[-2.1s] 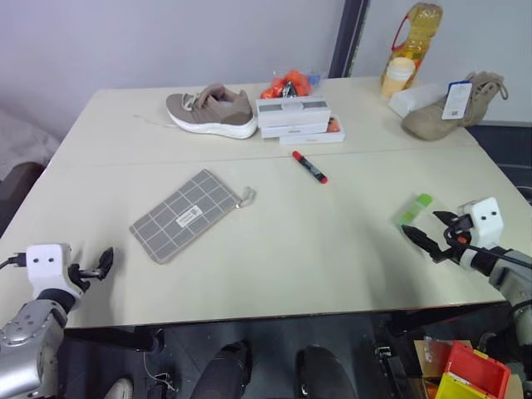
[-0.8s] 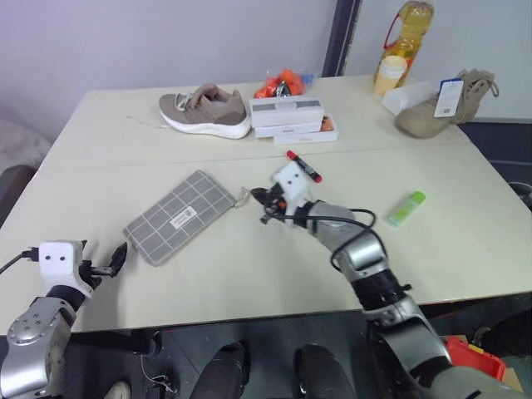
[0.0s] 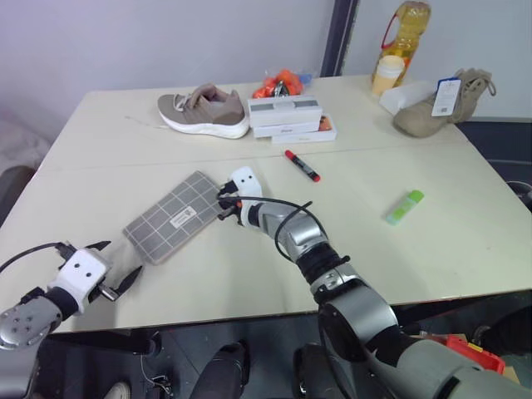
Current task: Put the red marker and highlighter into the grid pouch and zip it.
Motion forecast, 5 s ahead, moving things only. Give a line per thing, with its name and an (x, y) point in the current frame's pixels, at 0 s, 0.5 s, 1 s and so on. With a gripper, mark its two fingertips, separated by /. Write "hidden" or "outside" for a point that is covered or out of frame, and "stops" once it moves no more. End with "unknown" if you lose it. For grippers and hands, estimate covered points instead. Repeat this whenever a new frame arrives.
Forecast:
grey grid zipper pouch: (178, 218) (177, 218) (190, 211) (212, 199) (226, 201) (228, 201) (237, 195) (233, 190) (231, 186) (232, 183) (235, 181)
red and black marker: (303, 166) (302, 166) (298, 165) (294, 165) (295, 165) (296, 165) (300, 165) (302, 166) (296, 169) (290, 174) (285, 180)
green highlighter: (405, 208) (404, 207) (400, 205) (395, 204) (396, 204) (397, 204) (402, 206) (404, 207) (403, 206) (403, 206) hidden
left gripper: (111, 242)/(143, 265) (154, 222)/(168, 247) (180, 217)/(186, 230) (199, 207)/(203, 211) (218, 214)/(222, 219) (220, 214)/(224, 219) (229, 205)/(233, 210) (225, 198)/(230, 203) (223, 194)/(228, 199) (223, 190)/(228, 194) (225, 188)/(230, 192)
right gripper: (217, 196)/(221, 192) (216, 197)/(220, 192) (227, 193)/(238, 183) (245, 187)/(269, 167) (258, 200)/(277, 182) (262, 195)/(266, 191) (249, 212)/(260, 198) (268, 205)/(288, 186) (284, 195)/(299, 181) (294, 189)/(303, 179) (298, 190)/(304, 182)

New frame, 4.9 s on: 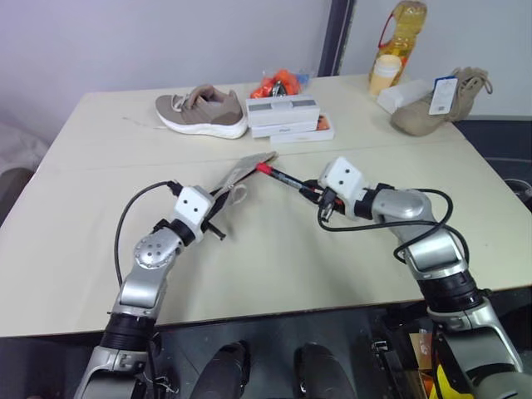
grey grid zipper pouch: (234, 181) (241, 180) (260, 204) (270, 205) (266, 189) (266, 189) (261, 186) (263, 191) (276, 208) (278, 197) (284, 174)
red and black marker: (285, 179) (286, 184) (278, 210) hidden hidden hidden hidden hidden hidden hidden hidden
green highlighter: hidden hidden hidden hidden (408, 209) (399, 199) (345, 174) (312, 192) (300, 213) hidden hidden
left gripper: (224, 188)/(229, 192) (229, 189)/(234, 193) (245, 214)/(249, 220) (254, 214)/(257, 220) (256, 201)/(260, 206) (257, 202)/(261, 207) (250, 196)/(254, 200) (250, 199)/(255, 204) (263, 217)/(267, 222) (265, 203)/(270, 209) (268, 177)/(274, 181)
right gripper: (298, 190)/(303, 181) (298, 194)/(304, 185) (293, 215)/(296, 202) (305, 220)/(311, 185) (386, 199)/(413, 191) (390, 206)/(407, 204) (348, 189)/(358, 180) (321, 204)/(326, 191) (306, 221)/(306, 204) (295, 218)/(303, 187) (300, 196)/(315, 164)

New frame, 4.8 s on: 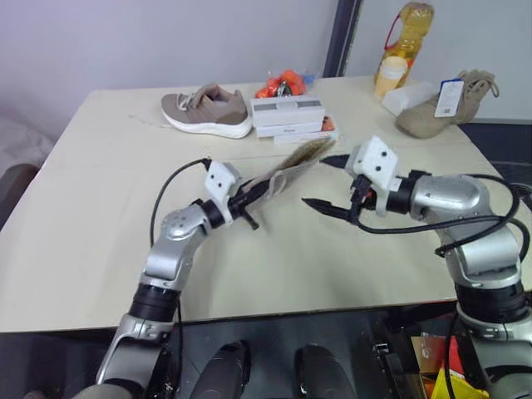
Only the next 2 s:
grey grid zipper pouch: (281, 173) (288, 175) (294, 177) (286, 183) (284, 198)
left gripper: (264, 177)/(271, 181) (273, 178)/(278, 182) (281, 179)/(286, 182) (242, 188)/(256, 197) (186, 209)/(210, 219)
right gripper: (301, 199)/(319, 160) (298, 191)/(309, 170) (296, 183)/(299, 179) (318, 194)/(331, 181) (343, 212)/(365, 193)

